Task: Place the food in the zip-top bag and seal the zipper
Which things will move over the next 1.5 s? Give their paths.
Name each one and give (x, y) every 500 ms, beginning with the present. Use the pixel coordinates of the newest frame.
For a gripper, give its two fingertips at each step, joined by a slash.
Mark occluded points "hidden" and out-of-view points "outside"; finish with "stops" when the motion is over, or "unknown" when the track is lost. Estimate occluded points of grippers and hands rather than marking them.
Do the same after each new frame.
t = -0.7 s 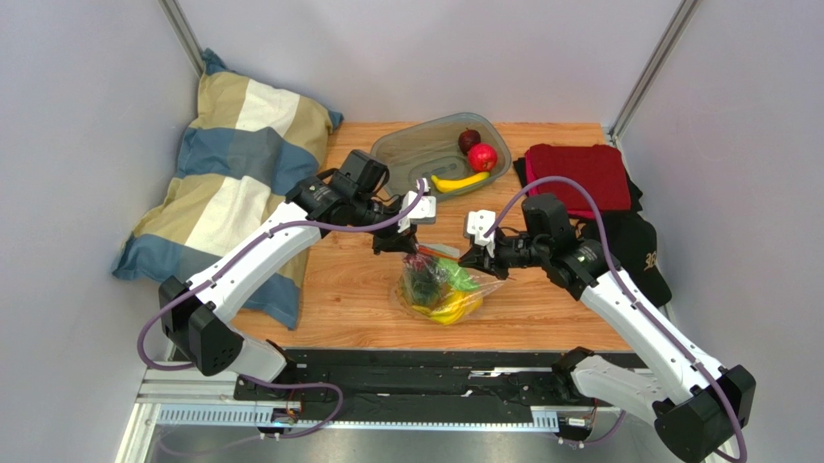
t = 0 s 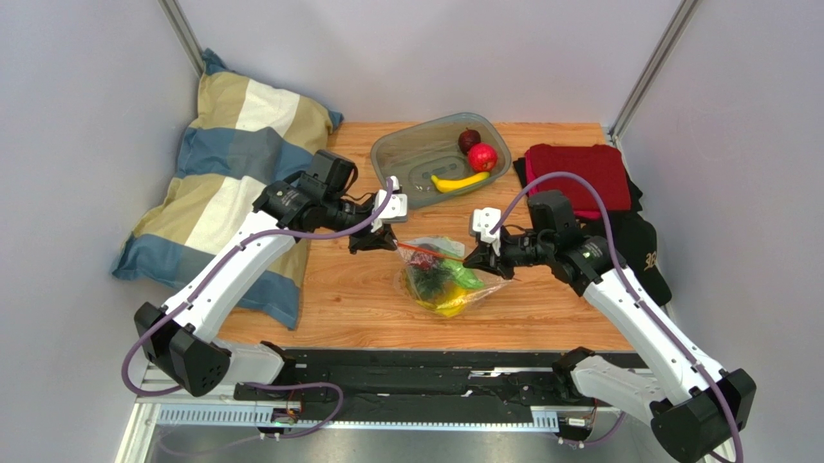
clear zip-top bag of produce: (442, 277) (447, 265) (439, 231) (439, 230)
robot's left gripper: (395, 244)/(395, 247) (383, 213)/(394, 248) (360, 196)/(383, 218) (356, 187)/(380, 198)
robot's right gripper: (464, 265)/(464, 265) (455, 243)/(455, 243) (444, 199)/(445, 194) (463, 198)/(480, 169)

